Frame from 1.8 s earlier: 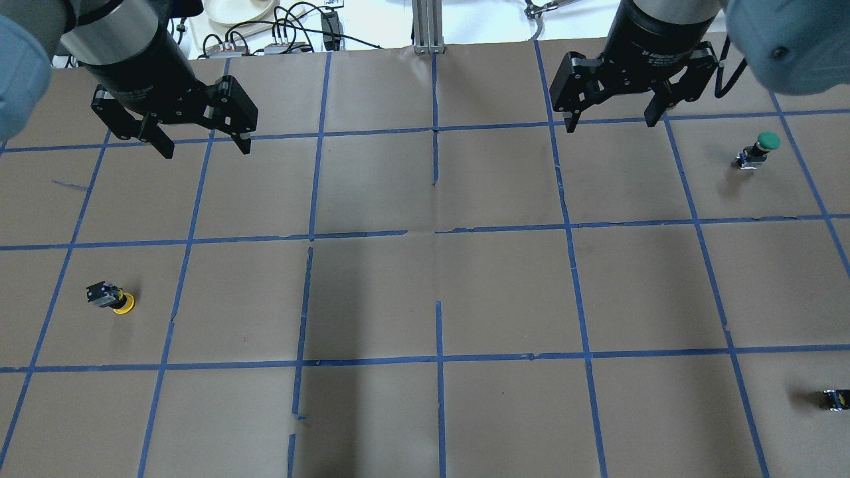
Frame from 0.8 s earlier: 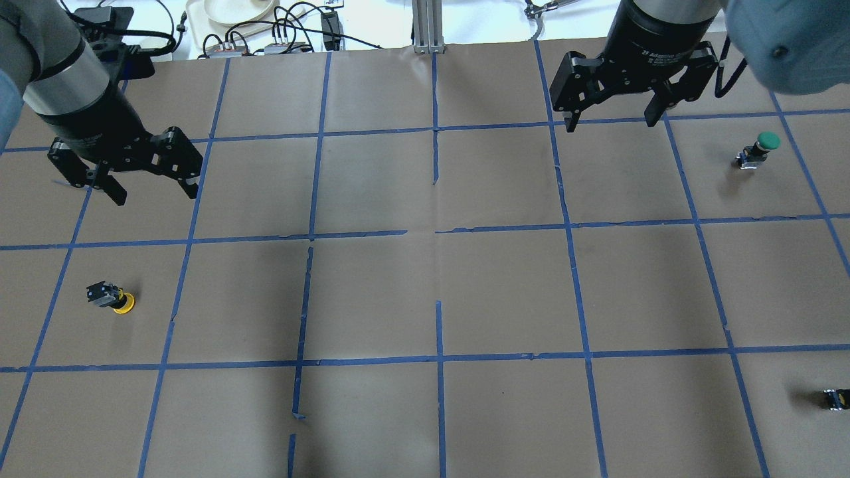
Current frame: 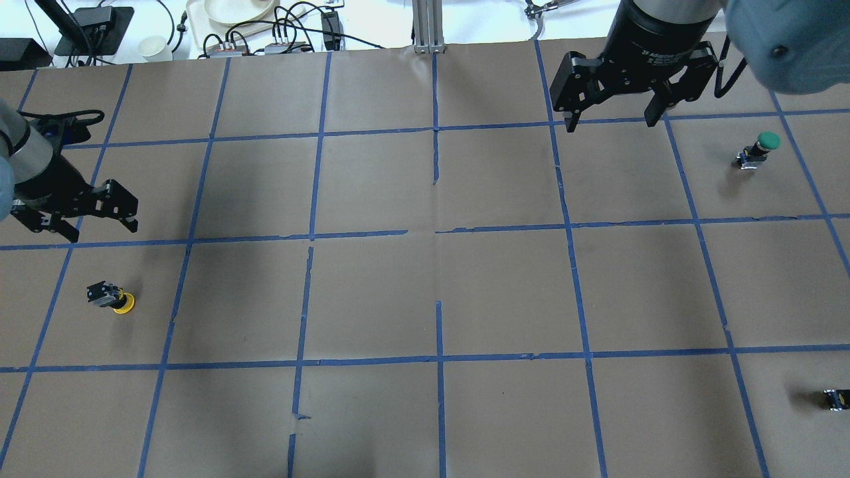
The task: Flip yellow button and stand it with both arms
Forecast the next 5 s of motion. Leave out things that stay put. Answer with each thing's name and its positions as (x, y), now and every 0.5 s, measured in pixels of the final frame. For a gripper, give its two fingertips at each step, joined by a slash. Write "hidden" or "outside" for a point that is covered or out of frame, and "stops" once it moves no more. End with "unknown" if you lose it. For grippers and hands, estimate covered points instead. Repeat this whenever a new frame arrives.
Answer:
yellow push button: (112, 297) (112, 297) (112, 297) (112, 298) (108, 291) (143, 267) (219, 233) (295, 199) (376, 169) (437, 145) (444, 137)
robot's left gripper: (81, 255)/(132, 244) (83, 293)/(130, 279) (99, 296)/(141, 283) (103, 295)/(141, 284) (105, 286)/(128, 279) (112, 253)/(132, 250) (187, 224)/(204, 221) (283, 199)/(294, 192) (373, 166)/(379, 154) (429, 153)/(430, 137) (437, 140)/(435, 122)
robot's right gripper: (574, 126)/(649, 122) (573, 127)/(648, 122) (573, 126)/(648, 121) (573, 127)/(648, 122) (573, 127)/(648, 122) (573, 127)/(648, 122) (576, 125)/(651, 121) (579, 123)/(655, 119) (582, 108)/(651, 120) (546, 83)/(595, 133) (513, 12)/(530, 94)

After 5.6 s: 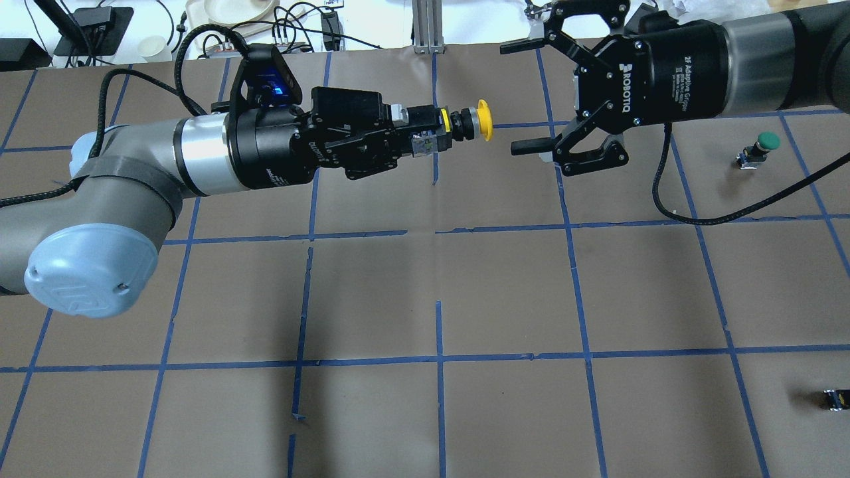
yellow push button: (452, 127) (452, 127) (453, 127) (455, 129) (456, 130) (462, 128) (530, 152) (631, 190) (716, 218) (781, 227) (821, 233)
robot's left gripper: (439, 138)/(437, 120) (440, 137)/(437, 119) (441, 136)/(438, 118) (441, 136)/(438, 118) (441, 135)/(438, 116) (431, 146)/(422, 103) (428, 143)/(422, 98) (409, 156)/(423, 122) (352, 153)/(387, 124) (274, 164)/(325, 143) (198, 175)/(262, 165)
robot's right gripper: (490, 63)/(503, 153) (480, 80)/(494, 170) (478, 83)/(491, 168) (471, 109)/(477, 147) (471, 109)/(478, 147) (477, 109)/(483, 146) (550, 102)/(559, 137) (669, 157)/(688, 184) (729, 200)/(754, 217) (803, 212)/(833, 221) outside

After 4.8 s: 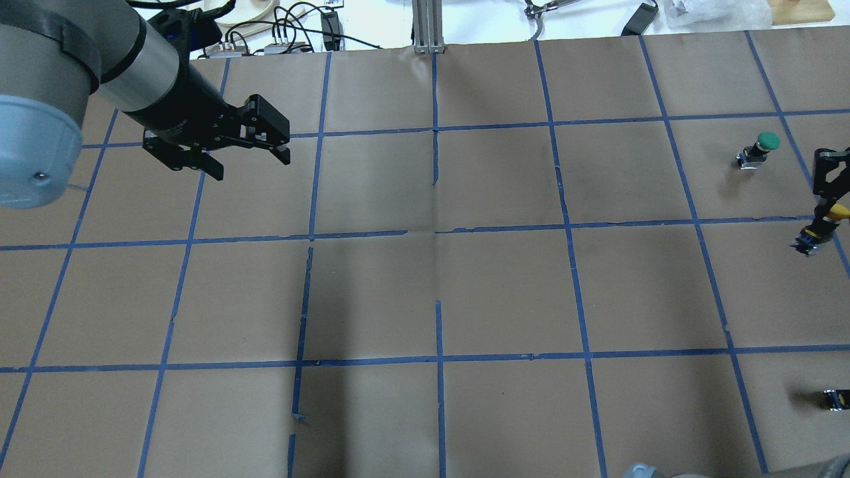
yellow push button: (821, 230) (821, 237) (821, 245) (821, 253) (817, 258) (812, 258) (807, 256) (806, 256) (803, 257) (801, 261) (800, 264)
robot's left gripper: (222, 174)/(282, 161) (198, 175)/(263, 166) (196, 174)/(262, 167) (194, 171)/(260, 163) (193, 168)/(259, 160) (192, 165)/(258, 157) stops
robot's right gripper: (847, 218)/outside outside (833, 246)/outside (835, 245)/outside (834, 248)/outside (827, 250)/outside (822, 248)/(846, 262) (821, 248)/(845, 263) (822, 246)/(847, 262) (821, 238)/outside (842, 210)/outside

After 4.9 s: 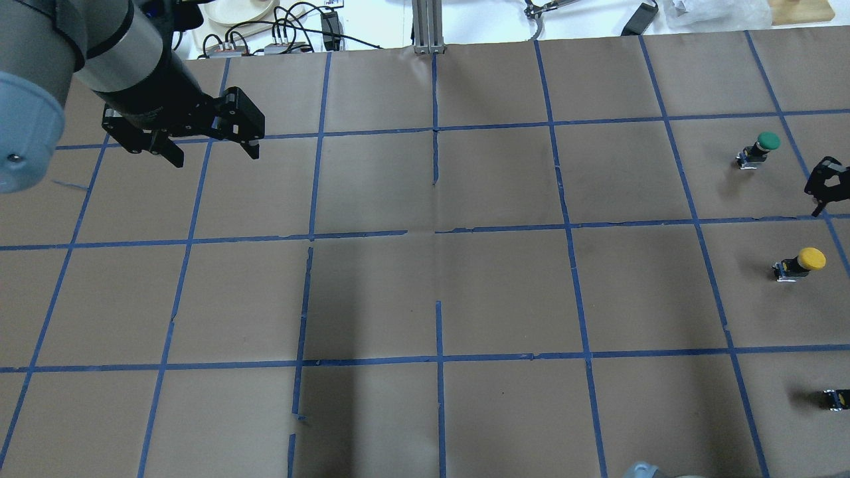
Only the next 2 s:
robot's right gripper: (840, 215)/outside (813, 164)/outside (677, 131)/(736, 143) (592, 138)/(652, 146) (575, 132)/(649, 136)

